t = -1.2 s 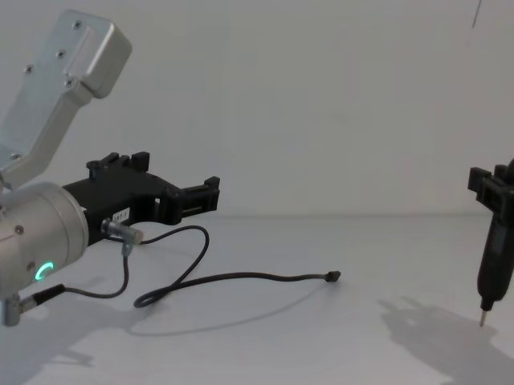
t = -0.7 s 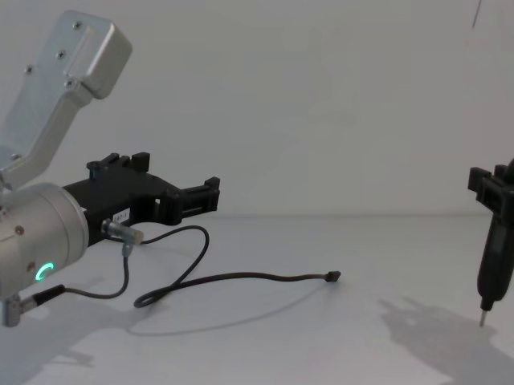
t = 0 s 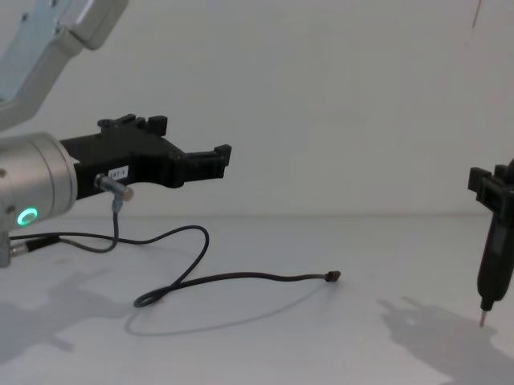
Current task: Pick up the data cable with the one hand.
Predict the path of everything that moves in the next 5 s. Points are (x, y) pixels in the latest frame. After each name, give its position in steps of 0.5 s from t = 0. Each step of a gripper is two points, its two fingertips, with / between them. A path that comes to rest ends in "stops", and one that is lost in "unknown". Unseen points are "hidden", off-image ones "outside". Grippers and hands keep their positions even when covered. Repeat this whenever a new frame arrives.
black data cable: (180, 271) (180, 271) (180, 271) (180, 271) (180, 271) (180, 271) (179, 270) (176, 266) (179, 260) (184, 235) (188, 209)
left gripper: (225, 154)/(160, 124) (236, 174)/(186, 136) (242, 211)/(198, 170) (248, 248)/(211, 205) (256, 280)/(224, 234) (270, 288)/(239, 244) (275, 278)/(255, 249) (269, 268)/(262, 256) (265, 255)/(262, 247) (251, 205)/(248, 197) (237, 154)/(234, 146)

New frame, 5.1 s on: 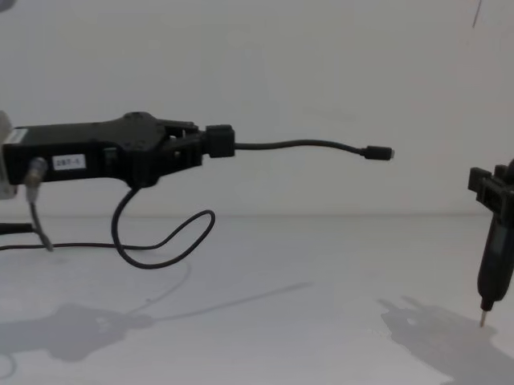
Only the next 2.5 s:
black data cable: (189, 204) (180, 198) (172, 193) stops
black voltage tester pen: (498, 247) (501, 206) (501, 152) (474, 63) (448, 35) (422, 27)
left gripper: (234, 144)/(231, 136) (212, 134)/(209, 127) (193, 126)/(190, 119) (190, 124)/(188, 117) stops
right gripper: (476, 179)/(501, 174) (484, 137)/(508, 133) (490, 79)/(512, 79) outside outside outside

